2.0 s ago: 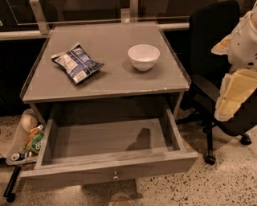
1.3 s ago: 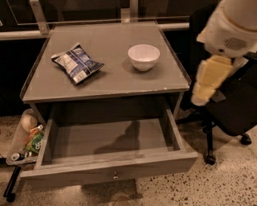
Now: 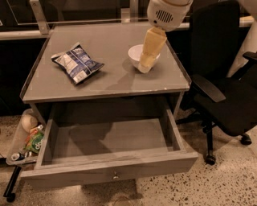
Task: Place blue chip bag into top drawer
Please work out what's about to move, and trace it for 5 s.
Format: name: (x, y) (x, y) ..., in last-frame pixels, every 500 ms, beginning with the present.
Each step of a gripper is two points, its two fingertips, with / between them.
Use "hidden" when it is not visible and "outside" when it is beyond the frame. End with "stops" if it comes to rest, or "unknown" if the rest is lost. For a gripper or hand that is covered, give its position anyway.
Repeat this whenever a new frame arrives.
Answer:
robot gripper with yellow fingers: (144, 71)/(151, 24) (121, 64)/(129, 19) (110, 60)/(119, 16) (90, 65)/(102, 23) (73, 65)/(88, 28) (70, 68)/(86, 33) (67, 71)/(84, 38) (67, 75)/(86, 45) (67, 78)/(88, 51) (69, 77)/(86, 55) (71, 77)/(84, 60)

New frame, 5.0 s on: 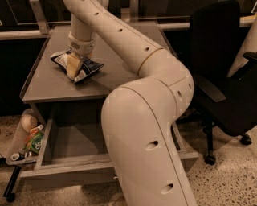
blue chip bag: (77, 64) (78, 64) (79, 64) (81, 65) (85, 70) (88, 77) (91, 87) (99, 113) (101, 125) (108, 128) (113, 132)
robot gripper with yellow fingers: (71, 77)/(84, 60) (73, 75)/(84, 60) (74, 74)/(84, 60) (76, 74)/(86, 61) (79, 79)/(90, 66) (81, 86)/(94, 71) (81, 95)/(98, 80) (85, 122)/(107, 107) (87, 134)/(110, 118) (94, 136)/(116, 122) (102, 138)/(121, 128)

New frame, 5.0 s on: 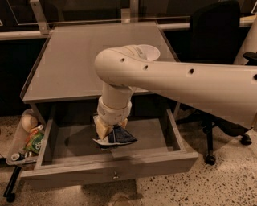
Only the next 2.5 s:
blue chip bag: (113, 132) (112, 134) (109, 134) (108, 134) stops
robot gripper with yellow fingers: (102, 138)/(121, 128) (101, 140)/(120, 130) (99, 139)/(117, 131) (97, 140)/(117, 131) (96, 140)/(117, 131) (95, 140)/(117, 132)

